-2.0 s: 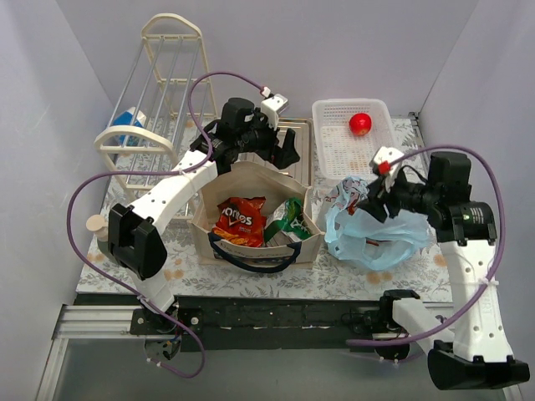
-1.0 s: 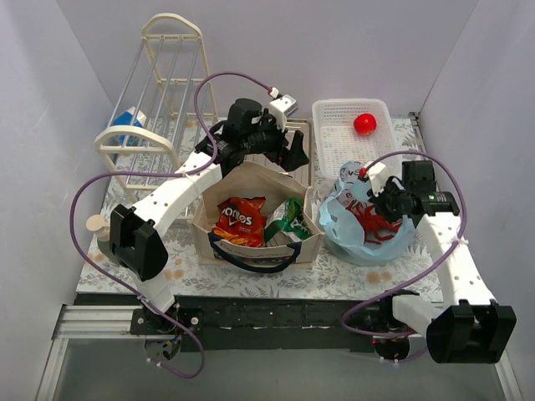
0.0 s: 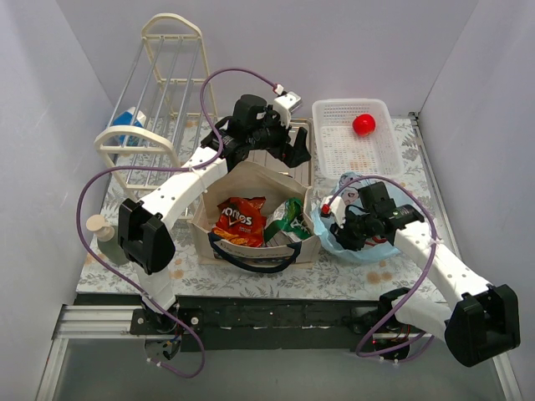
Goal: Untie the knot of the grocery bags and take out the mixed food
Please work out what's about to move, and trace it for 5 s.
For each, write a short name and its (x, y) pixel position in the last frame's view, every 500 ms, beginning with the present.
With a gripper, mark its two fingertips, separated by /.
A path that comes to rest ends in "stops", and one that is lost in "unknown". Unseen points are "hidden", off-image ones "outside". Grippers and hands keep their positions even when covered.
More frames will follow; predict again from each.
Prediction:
light blue plastic bag: (364, 221) (364, 219) (368, 224) (368, 211) (377, 209) (384, 204) (381, 203) (377, 212) (374, 213) stops
red toy lobster: (373, 230) (371, 228) (368, 224) (374, 224) hidden (400, 203) (397, 204) (395, 206) (387, 212) (385, 214) (382, 215)
robot's left gripper: (291, 141)/(311, 157) (290, 143)/(310, 160) (288, 146)/(308, 162) (288, 146)/(308, 162) (288, 146)/(308, 162) (287, 153)/(307, 169) (293, 157)/(311, 172) (292, 161)/(310, 175) stops
robot's right gripper: (336, 246)/(337, 241) (337, 240)/(346, 220) (338, 258)/(347, 235) (342, 241)/(349, 221) (372, 241)/(379, 220) (392, 216)/(400, 194) (380, 217)/(390, 196) (375, 229)/(389, 211) (368, 224)/(388, 206) (361, 225)/(380, 213) (370, 218)/(384, 208)

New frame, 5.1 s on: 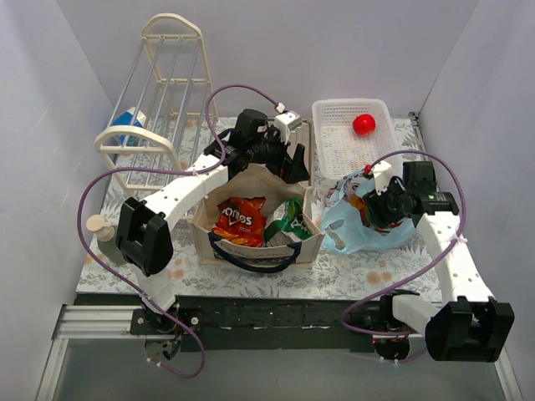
green lime: (374, 216) (366, 165) (366, 122) (364, 151) (369, 151) stops
red toy lobster: (381, 216) (381, 216) (381, 216) (381, 216) (381, 216) (381, 216) (381, 215) (378, 211) (373, 209) (369, 209) (375, 211)
robot's left gripper: (292, 163)/(310, 178) (284, 157)/(300, 177) (282, 151)/(296, 176) (273, 144)/(288, 170) (280, 138)/(295, 163) (290, 143)/(305, 167) (310, 148)/(322, 174) (312, 154)/(325, 180) (309, 152)/(321, 178) (299, 149)/(312, 174) (298, 150)/(310, 175)
robot's right gripper: (373, 219)/(386, 208) (362, 178)/(374, 162) (361, 117)/(377, 110) (359, 151)/(374, 148) (365, 146)/(388, 141) (372, 175)/(380, 167) (378, 221)/(378, 221) (366, 198)/(367, 197) (332, 231)/(334, 228) (345, 196)/(346, 194) (362, 196)/(363, 194)

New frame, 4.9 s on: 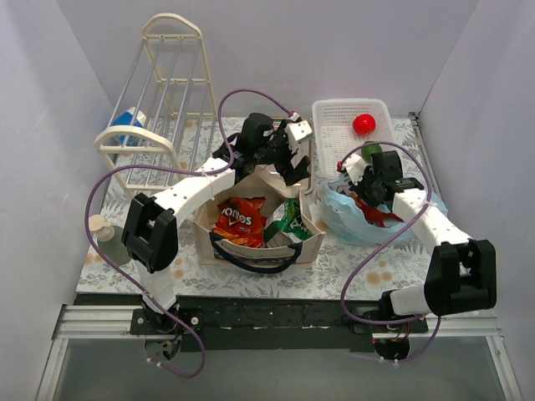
red toy lobster: (375, 211) (374, 209) (375, 206) (374, 212) (374, 218) (376, 219) (370, 213) (373, 224) (380, 225) (382, 221) (385, 218)
orange food item: (351, 197) (354, 203) hidden (349, 203) hidden hidden hidden hidden (351, 210) (351, 201) (353, 198)
robot's left gripper: (298, 150)/(310, 175) (295, 150)/(309, 174) (291, 152)/(305, 174) (290, 153)/(304, 174) (290, 157)/(304, 179) (291, 159)/(305, 179) (292, 159)/(306, 180) (314, 164)/(328, 183) (327, 161)/(341, 181) (302, 181)/(324, 195) (310, 186)/(330, 197)
robot's right gripper: (364, 197)/(366, 196) (344, 202)/(353, 194) (347, 195)/(353, 191) (359, 191)/(359, 191) (363, 211)/(364, 210) (352, 222)/(356, 207) (343, 218)/(344, 207) (345, 220)/(345, 220) (360, 224)/(361, 223) (367, 210)/(382, 197) (365, 212)/(387, 200)

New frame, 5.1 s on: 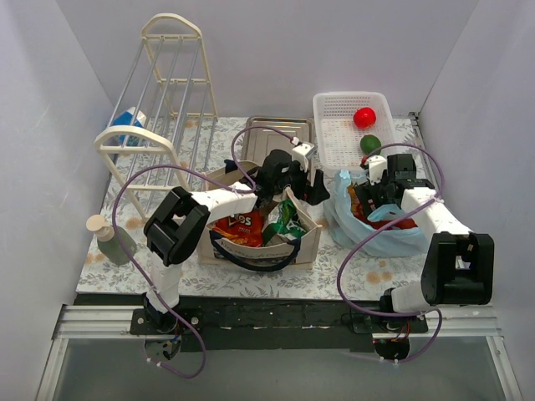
light blue plastic bag: (378, 216) (376, 211) (376, 214) (383, 223) (388, 226) (393, 214) (389, 219) (392, 220) (395, 221) (399, 226) (401, 228)
red toy lobster: (385, 217) (386, 213) (385, 212) hidden hidden (391, 187) (396, 188) (397, 180) (395, 178) (390, 183) (387, 186)
robot's left gripper: (310, 184)/(329, 195) (305, 188)/(324, 198) (311, 178)/(329, 189) (330, 173)/(340, 182) (345, 182)/(345, 182) (322, 203)/(323, 204) (311, 186)/(311, 187) (328, 195)/(328, 196) (320, 185)/(323, 207) (298, 155)/(307, 184) (330, 159)/(335, 174)
robot's right gripper: (365, 213)/(387, 203) (348, 212)/(369, 207) (358, 207)/(358, 207) (358, 210)/(358, 210) (363, 207)/(363, 207) (389, 164)/(389, 164) (385, 179)/(385, 179) (387, 160)/(387, 160) (404, 148)/(404, 148) (395, 158)/(395, 158) (387, 153)/(387, 153)

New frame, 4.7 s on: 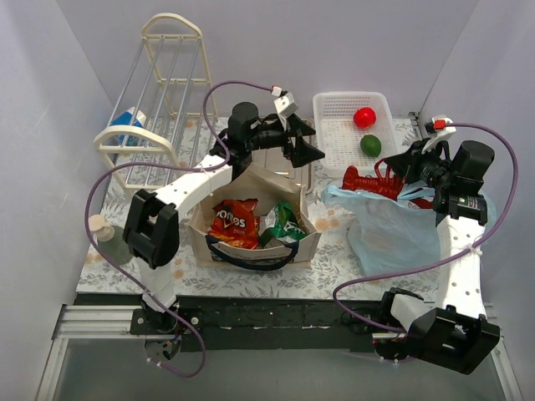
light blue plastic bag: (401, 229) (401, 227) (401, 226) (397, 219) (393, 202) stops
red toy lobster: (388, 186) (386, 185) (385, 184) (378, 163) (350, 130) (315, 105) (286, 113) (278, 136) (277, 146) (272, 150) (269, 150)
robot's left gripper: (316, 134)/(325, 156) (340, 169)/(343, 183) (348, 185)/(349, 186) (341, 165)/(342, 166) (310, 127)/(310, 128) (294, 116)/(296, 119) (265, 108)/(267, 111) (262, 127)/(263, 130) (260, 130)/(264, 148) (248, 113)/(261, 143) (284, 100)/(303, 130)
robot's right gripper: (388, 157)/(388, 157) (386, 151)/(386, 151) (382, 154)/(382, 154) (396, 134)/(425, 132) (405, 136)/(430, 141) (430, 162)/(448, 177) (425, 166)/(443, 180) (424, 167)/(441, 181) (420, 171)/(437, 186) (420, 169)/(437, 184) (428, 157)/(450, 167)

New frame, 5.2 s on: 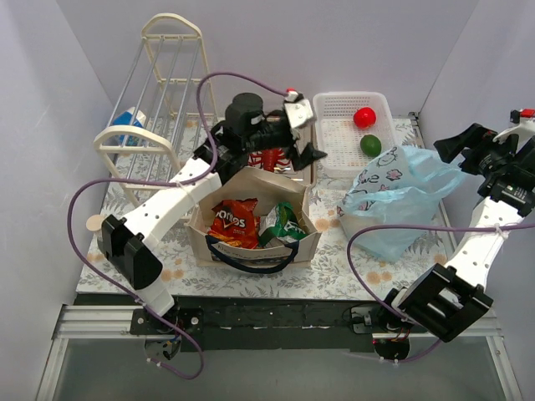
light blue plastic bag: (396, 200) (393, 209) (392, 210) (390, 212) (392, 211) (391, 211) (382, 221) (381, 214) (384, 206) (388, 198) (375, 203)
orange food item: hidden hidden hidden (354, 218) hidden hidden hidden hidden hidden (354, 188) (340, 208)
robot's left gripper: (317, 121)/(328, 156) (342, 167)/(357, 189) (354, 169)/(368, 184) (352, 187)/(364, 199) (366, 189)/(367, 190) (373, 174)/(373, 175) (354, 192)/(354, 193) (353, 189)/(353, 190) (357, 181)/(357, 182) (366, 174)/(367, 175) (345, 201)/(345, 202)
robot's right gripper: (438, 142)/(462, 150) (401, 152)/(423, 145) (372, 218)/(381, 211) (370, 221)/(380, 214) (381, 199)/(388, 193) (381, 246)/(385, 236) (380, 214)/(383, 208) (381, 186)/(385, 179) (375, 202)/(377, 198) (392, 199)/(396, 193) (369, 210)/(372, 205)

